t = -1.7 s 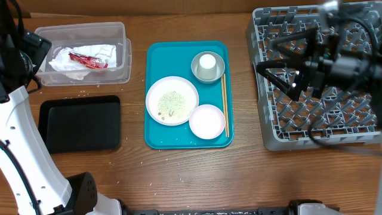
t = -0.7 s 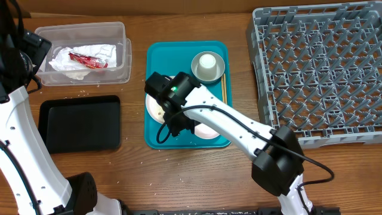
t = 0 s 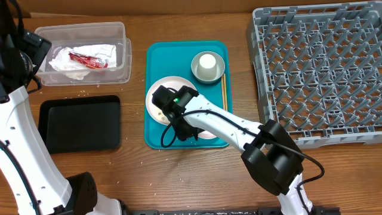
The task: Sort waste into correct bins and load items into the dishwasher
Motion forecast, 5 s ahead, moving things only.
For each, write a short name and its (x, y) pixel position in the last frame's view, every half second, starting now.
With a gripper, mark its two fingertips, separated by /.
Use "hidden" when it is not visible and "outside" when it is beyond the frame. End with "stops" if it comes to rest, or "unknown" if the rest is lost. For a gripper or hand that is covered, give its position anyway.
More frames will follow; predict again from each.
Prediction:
small pink bowl: (207, 122) (207, 122) (207, 122) (206, 118) (246, 66) (316, 30) (303, 8) (292, 27) (300, 29) (306, 30) (295, 23)
robot's right gripper: (190, 134)/(201, 128) (189, 132)/(197, 129) (191, 135)/(198, 132) (193, 129)/(193, 129) (222, 59)/(222, 59) (312, 19)/(312, 19) (306, 0)/(306, 0) (294, 20)/(294, 20) (306, 20)/(306, 20) (313, 21)/(313, 22) (300, 18)/(300, 18)

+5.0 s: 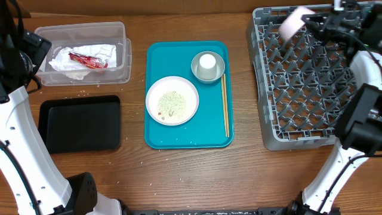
small pink bowl: (295, 23) (292, 22) (289, 21) (296, 26) (305, 32) (315, 39) (310, 43) (308, 45) (309, 44) (309, 44) hidden
robot's right gripper: (300, 18)/(300, 18) (296, 16)/(296, 16) (294, 16)/(294, 17) (290, 19)/(290, 19) (317, 22)/(316, 23) (323, 24)/(321, 29) (335, 4)/(334, 7) (270, 28)/(276, 32) (193, 76)/(221, 76) (212, 78)/(242, 81) (297, 57)/(327, 74)

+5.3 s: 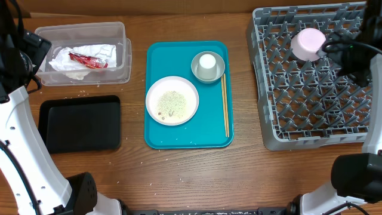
pale pink plate: (172, 101) (172, 101) (172, 101) (172, 101) (172, 101) (172, 101) (172, 101) (171, 102) (164, 104) (156, 101) (121, 96)
leftover rice: (172, 105) (172, 105) (172, 105) (172, 105) (172, 105) (172, 105) (172, 105) (171, 107) (164, 108) (157, 105) (122, 101)
robot's left gripper: (10, 87)/(31, 48) (10, 87)/(31, 48) (27, 83)/(46, 44) (138, 78)/(165, 64) (194, 95)/(210, 96) (193, 103)/(205, 104) (193, 107)/(203, 108) (196, 109)/(196, 109) (189, 111)/(189, 111) (184, 104)/(184, 104) (151, 86)/(151, 86)

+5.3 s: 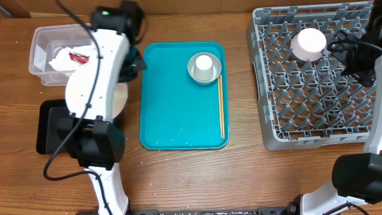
pale pink plate: (96, 93) (81, 99) (83, 98) (82, 97) (78, 96) (76, 94) (84, 101) (81, 103) (81, 103) (121, 99) (161, 100)
leftover rice: (97, 99) (82, 108) (84, 112) (85, 117) (85, 123) (84, 127) stops
robot's left gripper: (124, 82)/(124, 82) (98, 78)/(98, 78) (91, 73)/(91, 73) (94, 72)/(94, 72) (79, 74)/(79, 74) (67, 72)/(67, 72) (72, 80)/(72, 80) (65, 82)/(65, 82) (67, 82)/(67, 82) (121, 78)/(121, 78) (189, 90)/(189, 90)

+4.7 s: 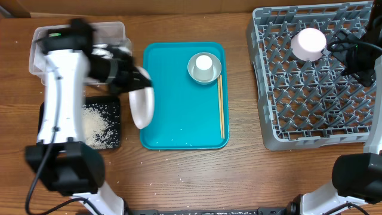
pale pink plate: (141, 97) (174, 102) (175, 111) (175, 115) (174, 115) (174, 115) (174, 115) (174, 115) (175, 114) (180, 98) (237, 49)
robot's left gripper: (153, 84)/(153, 84) (200, 98)/(200, 98) (199, 112)/(201, 113) (184, 100)/(202, 100) (103, 63)/(133, 46) (55, 73)/(80, 50) stops
robot's right gripper: (327, 54)/(355, 75) (327, 54)/(355, 75) (327, 54)/(355, 75) (327, 54)/(355, 75) (303, 39)/(325, 61) (206, 97)/(232, 100) (198, 109)/(212, 113) (195, 113)/(210, 120) (197, 122)/(201, 124) (204, 114)/(205, 114) (256, 53)/(256, 53)

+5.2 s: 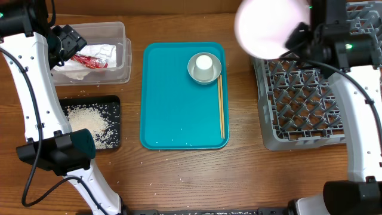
pale pink plate: (273, 23) (300, 3) (294, 15) (294, 25) (289, 29) stops
white cup: (204, 67) (204, 67) (204, 67) (204, 67) (204, 67) (204, 67) (204, 67) (204, 67) hidden hidden (240, 24)
robot's right gripper: (305, 43)/(305, 43) (331, 20)/(331, 20) (320, 28)/(320, 28) (292, 26)/(321, 31) (226, 30)/(259, 27) (190, 58)/(215, 54) (194, 63)/(218, 59) (191, 66)/(214, 62) (192, 70)/(215, 66) (196, 68)/(213, 66) (277, 11)/(298, 17)

